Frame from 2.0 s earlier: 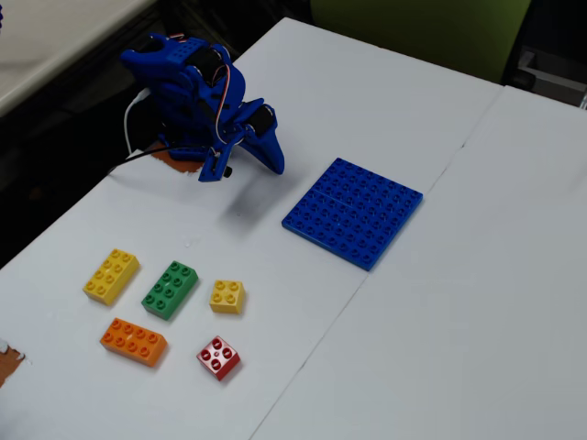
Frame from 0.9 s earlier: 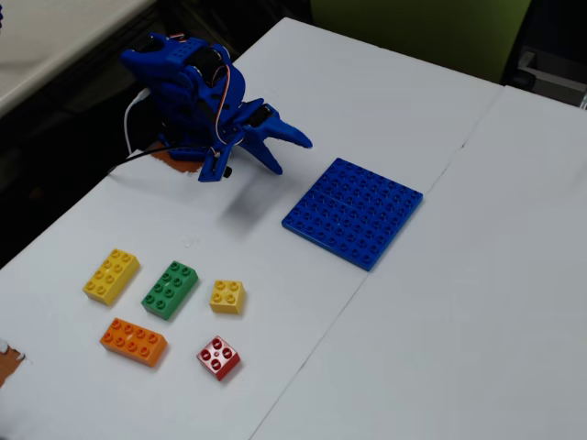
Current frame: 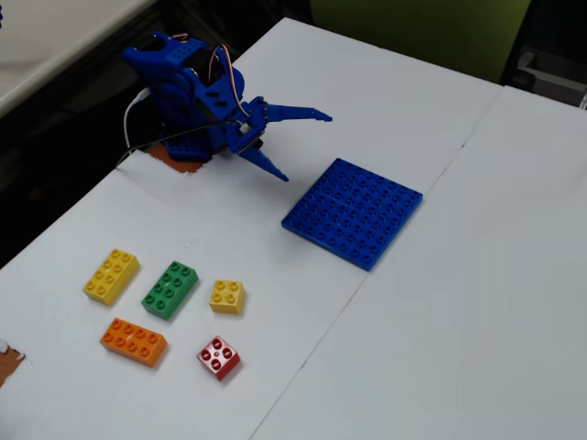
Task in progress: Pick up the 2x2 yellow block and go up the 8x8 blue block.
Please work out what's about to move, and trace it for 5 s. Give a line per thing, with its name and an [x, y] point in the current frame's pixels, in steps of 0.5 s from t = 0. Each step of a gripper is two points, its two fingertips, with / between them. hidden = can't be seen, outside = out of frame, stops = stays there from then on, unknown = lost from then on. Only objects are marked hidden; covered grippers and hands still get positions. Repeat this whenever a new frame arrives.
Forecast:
yellow 2x2 block: [227, 297] [227, 297] [227, 297] [227, 297] [227, 297] [227, 297] [227, 297] [227, 297] [215, 263] [194, 208] [214, 129]
blue robot gripper: [287, 180]/[331, 119] [258, 177]/[296, 137] [250, 197]/[273, 169] [243, 216]/[250, 200] [218, 258]/[224, 225] [203, 304]/[211, 262] [217, 308]/[223, 271] [224, 311]/[229, 280] [209, 278]/[218, 250] [183, 221]/[196, 195] [199, 140]/[217, 116]

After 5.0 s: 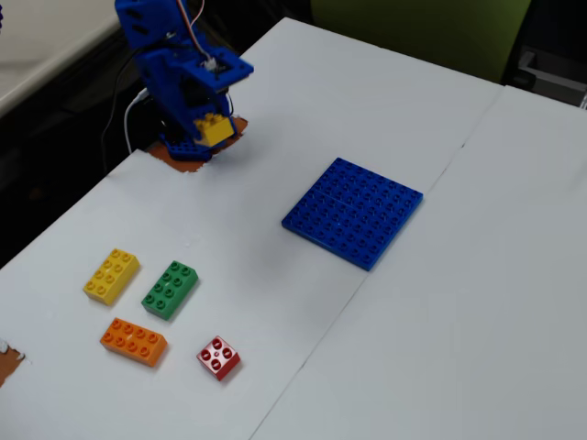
yellow 2x2 block: [214, 129] [277, 52] [321, 55] [353, 113] [357, 143] [344, 155] [348, 156] stops
blue robot gripper: [199, 140]/[217, 116] [263, 66]/[275, 39] [309, 70]/[321, 43] [343, 126]/[358, 101] [349, 155]/[366, 132] [336, 167]/[353, 143] [340, 167]/[356, 144] stops

